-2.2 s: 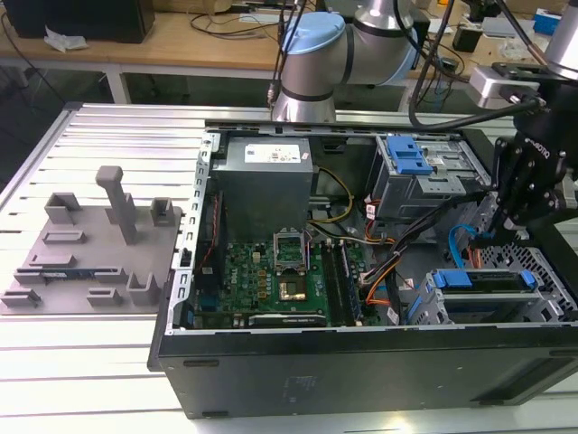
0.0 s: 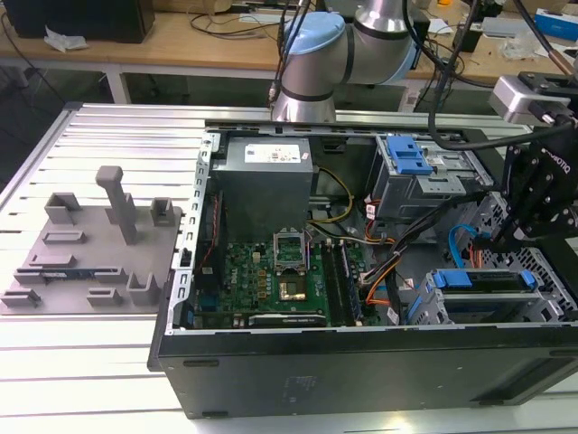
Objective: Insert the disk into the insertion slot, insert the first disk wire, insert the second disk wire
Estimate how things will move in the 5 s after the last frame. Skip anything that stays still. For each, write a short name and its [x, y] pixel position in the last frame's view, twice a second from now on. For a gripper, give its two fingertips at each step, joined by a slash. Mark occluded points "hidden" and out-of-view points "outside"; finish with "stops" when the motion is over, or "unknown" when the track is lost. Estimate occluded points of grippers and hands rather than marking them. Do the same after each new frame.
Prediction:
gripper: [507, 242]/[510, 247] [509, 246]/[512, 251] [510, 251]/[513, 255] [512, 255]/[515, 260] [513, 258]/[516, 263] [513, 258]/[516, 263] stops

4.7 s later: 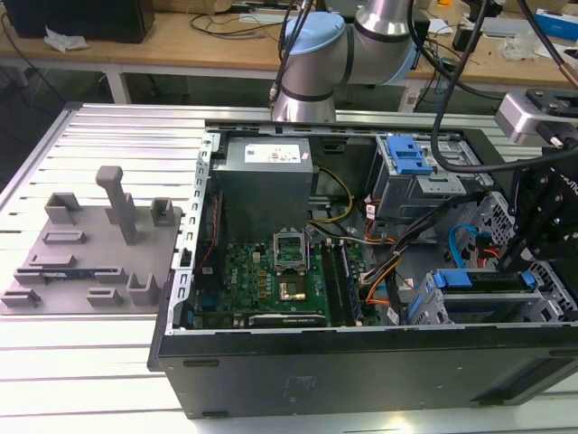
gripper: [514, 261]/[517, 266] [514, 263]/[516, 267] [513, 264]/[516, 269] [513, 265]/[515, 270] [512, 266]/[514, 271] [511, 267]/[513, 272] [510, 268]/[513, 273] [507, 263]/[515, 278] [521, 239]/[532, 258] [523, 235]/[535, 254] [523, 234]/[535, 254]

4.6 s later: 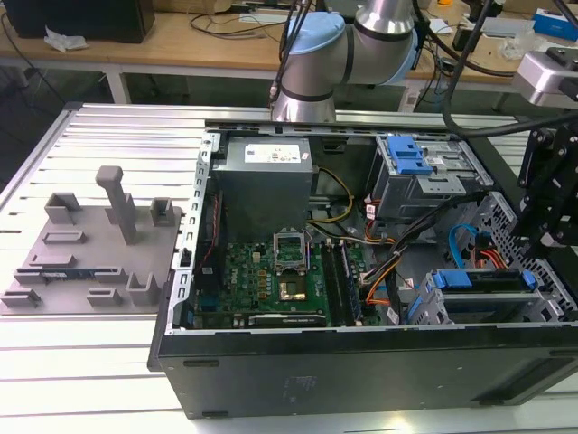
gripper: [523, 235]/[535, 254] [523, 234]/[535, 254] [523, 234]/[535, 253] [514, 224]/[525, 242] [489, 227]/[499, 245] [485, 227]/[494, 245] [485, 229]/[494, 246] [487, 236]/[491, 243] [485, 236]/[489, 243] [482, 234]/[486, 241] [483, 236]/[485, 240]

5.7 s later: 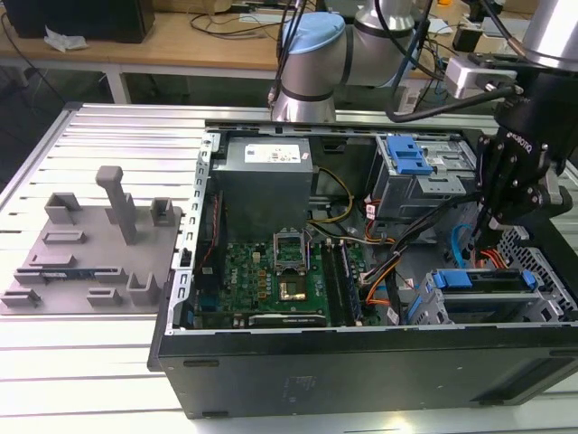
gripper: [486, 238]/[488, 242] [492, 250]/[494, 254] [491, 250]/[493, 255] [490, 249]/[492, 253] [493, 251]/[495, 256] [497, 255]/[499, 260] [497, 258]/[499, 262] stops

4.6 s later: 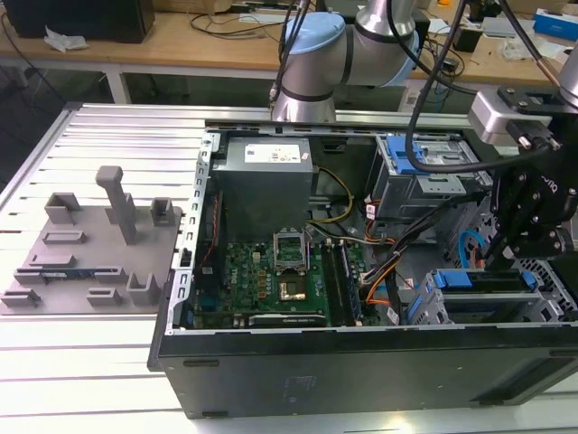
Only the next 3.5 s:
gripper: [498, 260]/[500, 265] [497, 261]/[500, 265] [497, 262]/[499, 266] [496, 263]/[499, 268] [495, 265]/[497, 269] [494, 267]/[496, 271] [490, 266]/[495, 277] [502, 246]/[510, 261]

